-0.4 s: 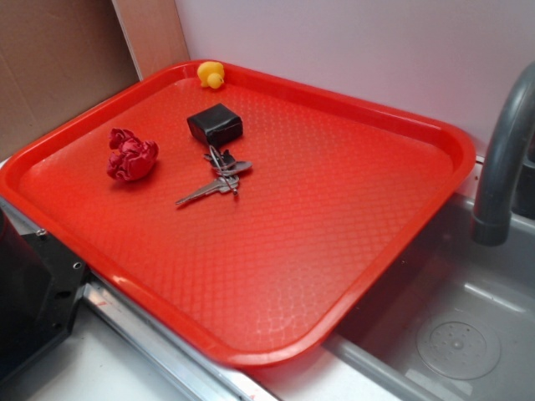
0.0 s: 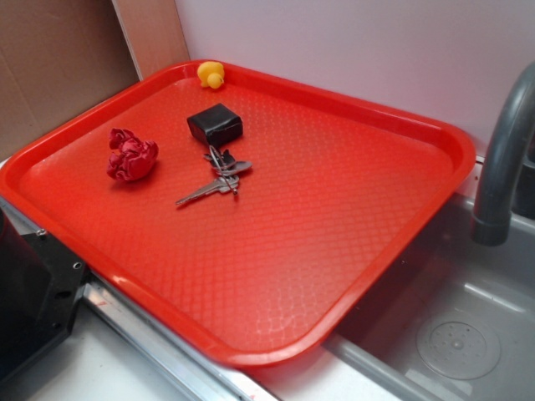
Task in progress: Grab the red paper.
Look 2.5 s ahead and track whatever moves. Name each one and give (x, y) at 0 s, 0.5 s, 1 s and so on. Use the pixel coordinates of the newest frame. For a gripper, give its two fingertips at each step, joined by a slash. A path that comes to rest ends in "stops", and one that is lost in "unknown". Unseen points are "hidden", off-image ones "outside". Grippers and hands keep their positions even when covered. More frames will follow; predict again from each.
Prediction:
crumpled red paper: (132, 156) (132, 156) (132, 156) (135, 156) (159, 148) (178, 142)
keys on a wire ring: (220, 177) (220, 177) (220, 177) (220, 177) (223, 177) (231, 176)
robot's right gripper: outside (49, 59)/(101, 78) (94, 142)/(137, 156) (123, 172)/(164, 190) (153, 151)/(195, 172) (181, 147)/(217, 164)

